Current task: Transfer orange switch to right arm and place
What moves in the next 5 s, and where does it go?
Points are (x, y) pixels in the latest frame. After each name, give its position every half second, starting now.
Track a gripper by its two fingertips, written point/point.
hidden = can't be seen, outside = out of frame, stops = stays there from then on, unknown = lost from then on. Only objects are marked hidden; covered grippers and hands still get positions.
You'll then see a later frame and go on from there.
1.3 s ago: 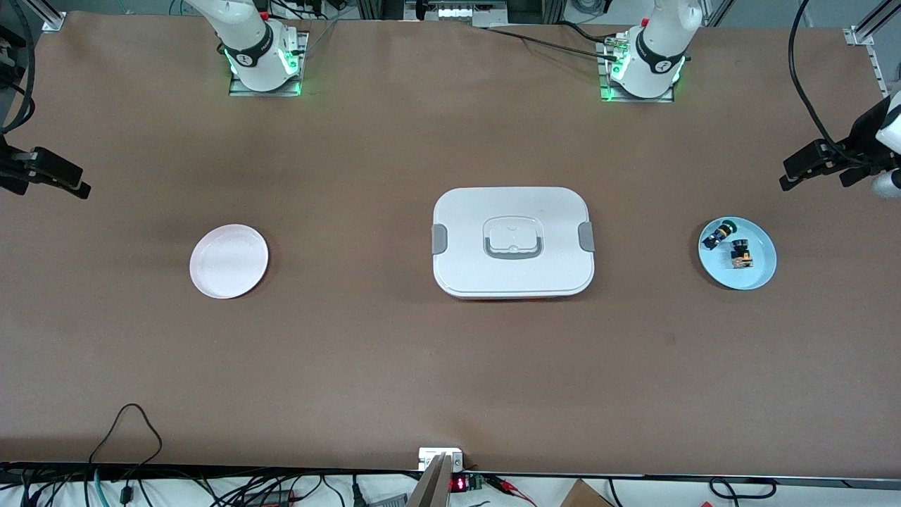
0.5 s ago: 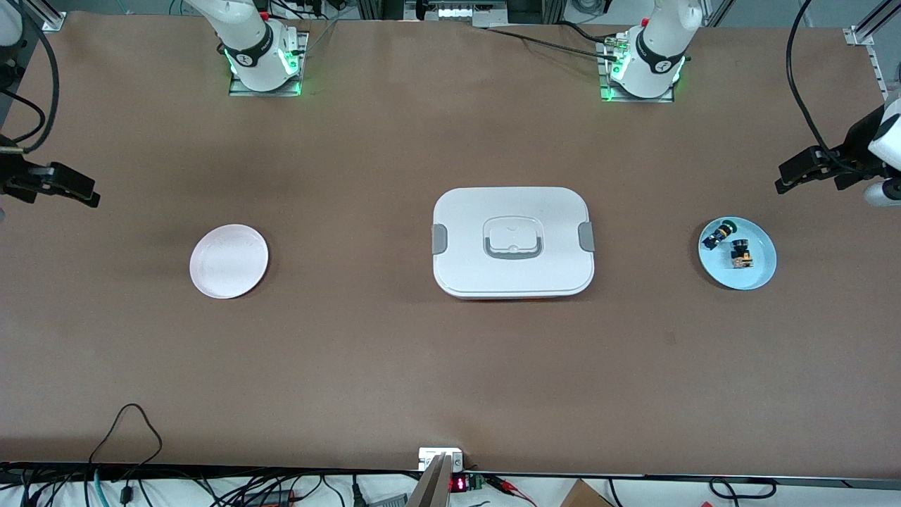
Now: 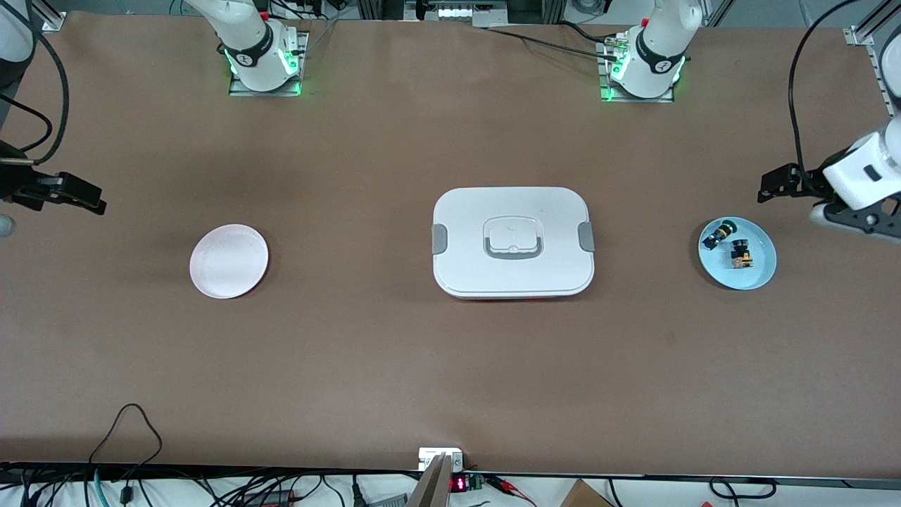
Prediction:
orange and black switch: (741, 254) (741, 254) (741, 254) (741, 254) (741, 254) (741, 254) (740, 256) (691, 258) (564, 240) (459, 208) (423, 196)
robot's left gripper: (761, 198)/(812, 209) (756, 220)/(787, 251) (750, 226)/(758, 264) (751, 236)/(753, 273) (746, 236)/(748, 272) (737, 238)/(741, 273) (738, 247)/(741, 274) (693, 256)/(700, 285) (554, 227)/(558, 261) (432, 181)/(436, 221) (408, 174)/(414, 215)
robot's right gripper: (44, 206)/(101, 210) (69, 218)/(127, 219) (63, 223)/(121, 226) (61, 225)/(118, 227) (63, 225)/(120, 227) (67, 224)/(122, 226) (86, 225)/(140, 226) (179, 224)/(216, 218) (271, 212)/(280, 201) (347, 209)/(343, 200) (365, 216)/(359, 214)

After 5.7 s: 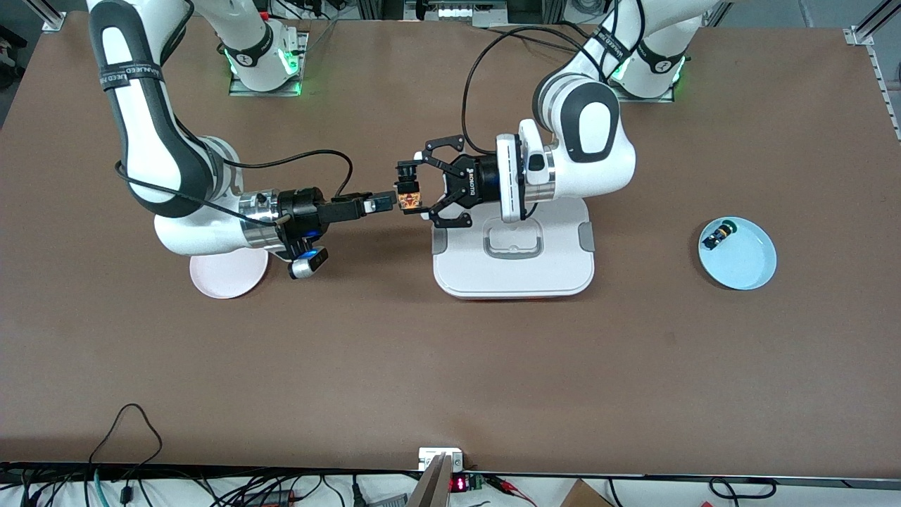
orange and black switch: (408, 187) (408, 188) (407, 192) (407, 194) (406, 195) (394, 202) (336, 221) (261, 228) (242, 238) (226, 249) (224, 256)
robot's left gripper: (398, 167)/(403, 209) (398, 168)/(403, 210) (396, 172)/(401, 214) (396, 173)/(401, 215) (402, 168)/(409, 224) (517, 239)/(535, 293) (673, 275)/(703, 321) (745, 247)/(784, 285) (750, 201)/(806, 218) (761, 192)/(821, 197) (768, 195)/(828, 199)
robot's right gripper: (398, 197)/(395, 202) (407, 191)/(405, 195) (414, 188)/(413, 190) (415, 189)/(414, 191) (415, 189)/(414, 190) (404, 201)/(405, 199) (341, 223)/(345, 217) (258, 230)/(266, 218) (215, 259)/(219, 245) (213, 266)/(214, 252) (218, 267)/(219, 254)

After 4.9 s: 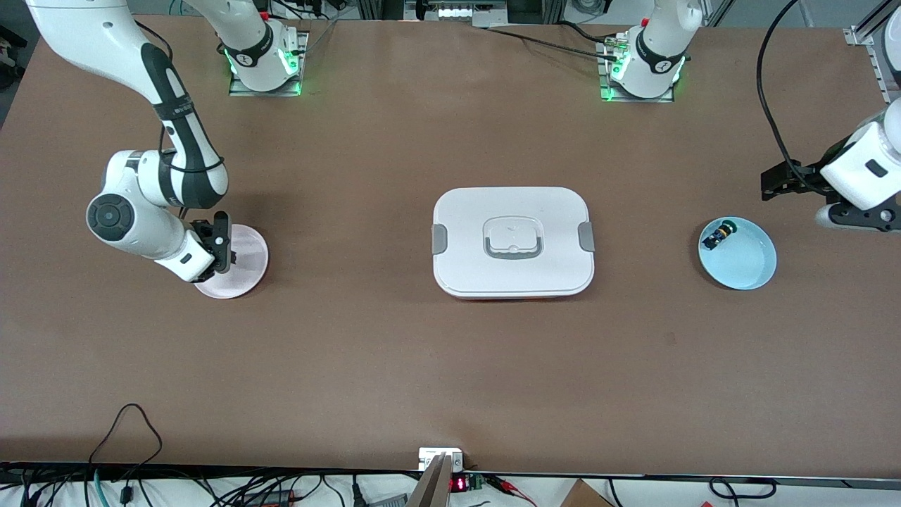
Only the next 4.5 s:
robot's right gripper: (216, 267)/(217, 253) (226, 266)/(226, 252) (215, 282)/(222, 249) (179, 283)/(205, 245) (180, 247)/(219, 229) (123, 200)/(173, 197) (46, 198)/(101, 203) (49, 202)/(104, 206) (51, 188)/(105, 192) (53, 189)/(107, 192)

